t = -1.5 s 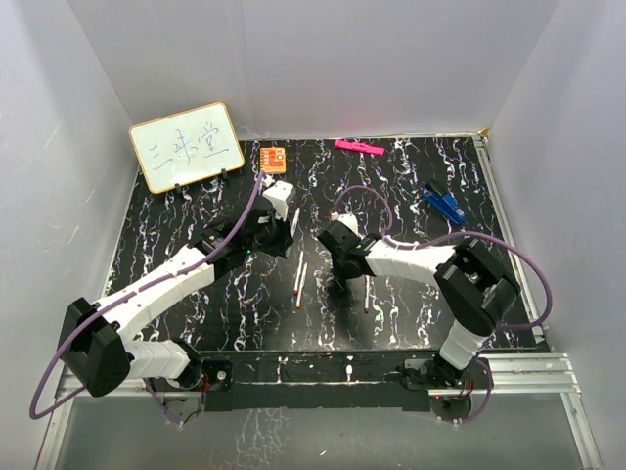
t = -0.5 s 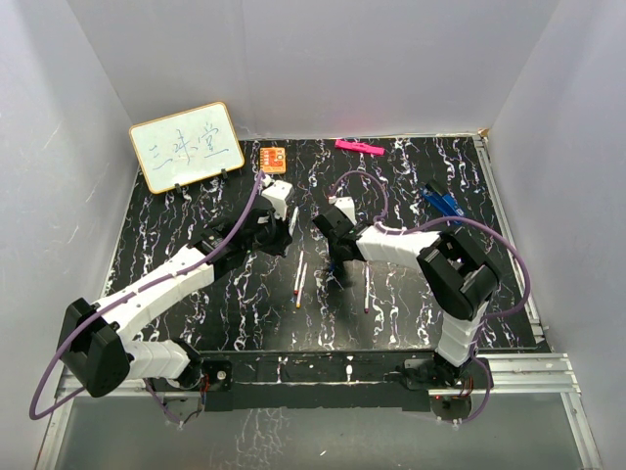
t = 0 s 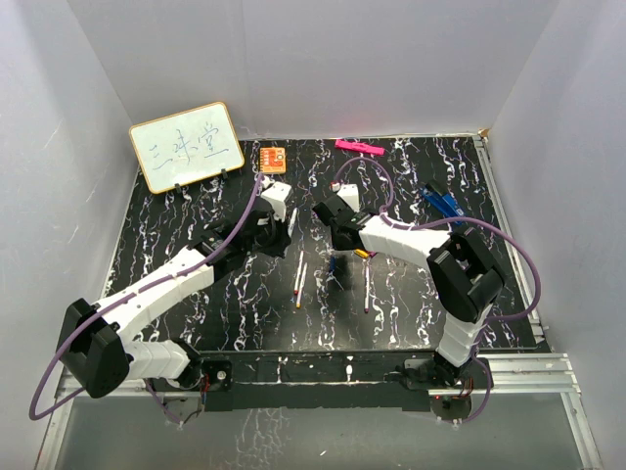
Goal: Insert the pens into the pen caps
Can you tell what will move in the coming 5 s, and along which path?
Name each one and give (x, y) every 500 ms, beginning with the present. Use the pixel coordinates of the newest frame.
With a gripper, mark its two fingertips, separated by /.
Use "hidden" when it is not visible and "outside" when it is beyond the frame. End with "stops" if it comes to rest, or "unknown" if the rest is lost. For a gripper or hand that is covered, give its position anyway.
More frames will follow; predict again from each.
white pen with blue end: (291, 232) (285, 236) (280, 241) (278, 242) (278, 242) (279, 241) (282, 240) (295, 242) (314, 245) (325, 247) (324, 246)
blue pen cap: (332, 264) (332, 264) (332, 264) (332, 264) (332, 264) hidden hidden hidden hidden (337, 195) (333, 201)
left gripper: (287, 246)/(284, 247) (283, 250)/(279, 251) (279, 254)/(275, 254) (277, 255)/(274, 256) (277, 255)/(273, 256) (279, 254)/(275, 255) (282, 252)/(278, 253) (295, 252)/(292, 254) (315, 254)/(313, 256) (326, 254)/(324, 257) (325, 254)/(323, 257)
right gripper: (332, 248)/(342, 249) (329, 255)/(340, 256) (326, 263)/(337, 264) (327, 266)/(336, 266) (328, 266)/(335, 266) (327, 259)/(333, 259) (324, 246)/(330, 247) (326, 228)/(331, 230) (333, 204)/(336, 207) (333, 195)/(335, 198) (330, 199)/(332, 203)

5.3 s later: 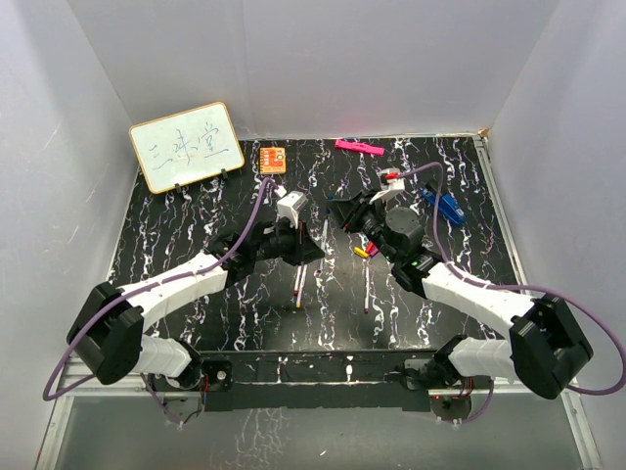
white pen with blue end: (324, 246) (323, 245) (322, 245) (321, 245) (319, 243) (306, 223) (296, 214) (297, 228) (304, 240) stops
blue pen cap: (330, 205) (328, 208) (326, 212) (323, 219) (319, 220) (301, 200) (287, 190) (290, 203) (299, 216) stops
left gripper: (325, 254)/(323, 257) (324, 253)/(322, 256) (324, 253)/(322, 256) (323, 253)/(321, 256) (322, 251)/(320, 254) (309, 229)/(307, 232) (299, 220)/(297, 223) (301, 234)/(299, 237) (310, 246)/(307, 249) stops
right gripper: (328, 203)/(330, 207) (326, 206)/(328, 210) (325, 210)/(327, 214) (322, 217)/(324, 221) (319, 217)/(321, 221) (313, 241)/(316, 246) (309, 249)/(315, 259) (304, 226)/(314, 246) (297, 210)/(308, 233) (299, 213)/(305, 222) (300, 210)/(303, 215)

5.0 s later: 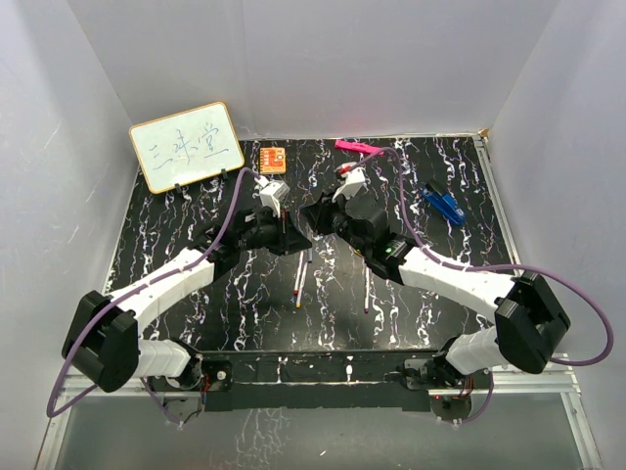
white pen with blue end: (306, 238) (303, 239) (302, 239) (288, 233) (272, 227) (255, 222) (260, 220) (264, 222) stops
blue pen cap: (302, 213) (300, 214) (299, 214) (288, 210) (279, 207) hidden hidden (268, 204) stops
left gripper: (312, 244)/(309, 247) (308, 244)/(305, 247) (305, 245)/(303, 248) (290, 238)/(287, 240) (273, 231)/(269, 232) (257, 224)/(252, 224) (262, 222)/(257, 222) (267, 223)/(261, 223) (268, 223)/(258, 222) (260, 222)/(249, 222) (283, 247)/(272, 247)
right gripper: (300, 210)/(303, 214) (298, 211)/(301, 214) (295, 212)/(298, 216) (312, 194)/(313, 211) (325, 188)/(329, 210) (323, 223)/(341, 228) (322, 226)/(340, 231) (320, 231)/(339, 234) (320, 231)/(338, 235) (332, 231)/(348, 235) (349, 227)/(363, 233)

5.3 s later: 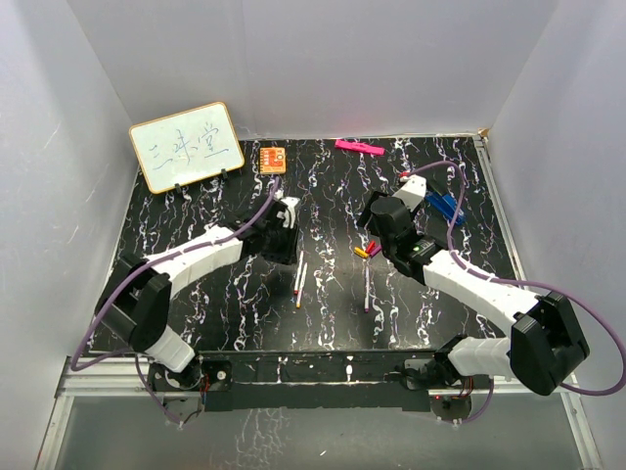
white pen with red end: (298, 273) (298, 273) (296, 273) (291, 272) (288, 271) (288, 271) (288, 271) (288, 271) (288, 266) (288, 260) (286, 256)
left gripper: (296, 261)/(285, 261) (299, 267)/(288, 266) (299, 274)/(289, 272) (294, 273)/(285, 272) (291, 272)/(284, 271) (291, 272)/(284, 271) (291, 272)/(284, 271) (291, 272)/(285, 270) (290, 269)/(285, 267) (289, 264)/(283, 262) (287, 262)/(281, 260)
right gripper: (358, 224)/(372, 232) (357, 225)/(371, 233) (356, 226)/(370, 234) (356, 227)/(370, 235) (356, 228)/(370, 235) (357, 229)/(370, 236) (357, 229)/(371, 236) (357, 228)/(371, 236) (357, 233)/(371, 240) (358, 239)/(371, 245) (359, 243)/(372, 248)

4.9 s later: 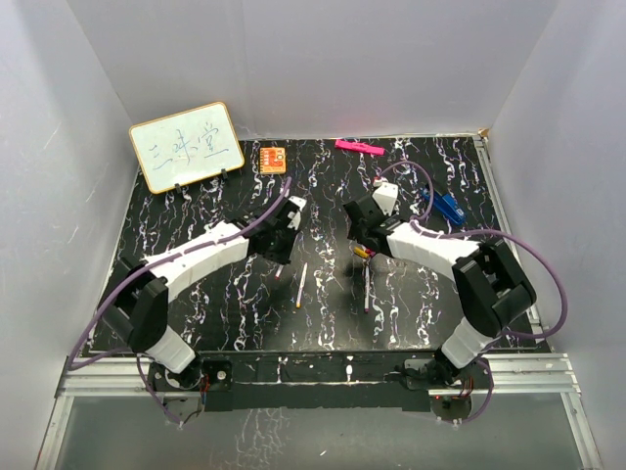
white pen with red end: (287, 257) (285, 254) (285, 254) (285, 254) (285, 254) (285, 251) (292, 246) (310, 250) (324, 246) (329, 244) (331, 243)
red pen cap: (370, 247) (370, 247) (370, 247) (370, 247) (370, 247) (370, 247) hidden hidden (344, 196) (342, 200) (339, 205)
left gripper: (288, 262)/(282, 260) (285, 262)/(279, 260) (285, 261)/(279, 259) (285, 261)/(279, 259) (285, 261)/(279, 259) (284, 260)/(278, 258) (291, 256)/(285, 254) (311, 255)/(307, 257) (325, 251)/(322, 254) (330, 249)/(327, 252) (332, 249)/(329, 252)
right gripper: (358, 243)/(372, 248) (361, 245)/(373, 249) (364, 248)/(375, 252) (366, 248)/(374, 252) (367, 248)/(373, 251) (365, 245)/(371, 248) (357, 230)/(363, 232) (360, 215)/(364, 219) (347, 197)/(350, 201) (341, 196)/(343, 199) (339, 200)/(341, 204)

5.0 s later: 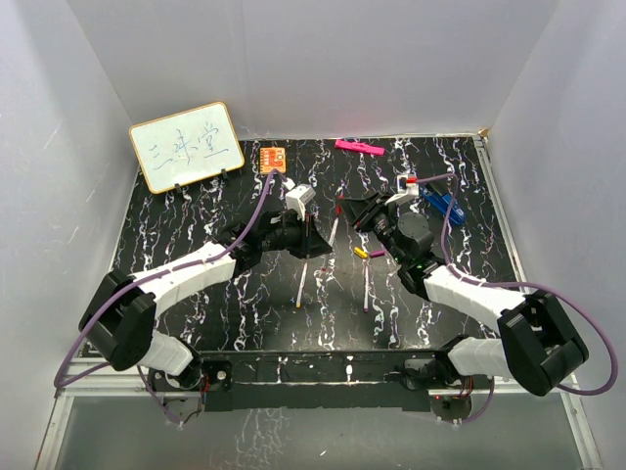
white pen with red end: (331, 243) (331, 243) (332, 238) (332, 236) (326, 235) (319, 235) (312, 231) (300, 204) (297, 212) (294, 220) (291, 225)
red pen cap: (338, 206) (338, 206) (337, 208) (334, 209) (326, 210) (318, 213) (313, 208) (301, 179) (299, 189) (298, 198) (296, 206)
left gripper: (332, 249)/(329, 252) (332, 249)/(329, 252) (334, 243)/(331, 246) (334, 239)/(331, 242) (328, 239)/(326, 242) (322, 240)/(319, 243) (315, 235)/(312, 238) (302, 207)/(300, 209) (299, 213)/(296, 215) (296, 220)/(292, 220) (294, 225)/(289, 224)
right gripper: (338, 201)/(340, 205) (338, 201)/(340, 205) (337, 203)/(338, 207) (334, 204)/(336, 208) (326, 206)/(328, 210) (317, 209)/(319, 213) (313, 217)/(315, 221) (309, 251)/(314, 256) (316, 247)/(324, 251) (322, 242)/(335, 246) (327, 239)/(342, 242)

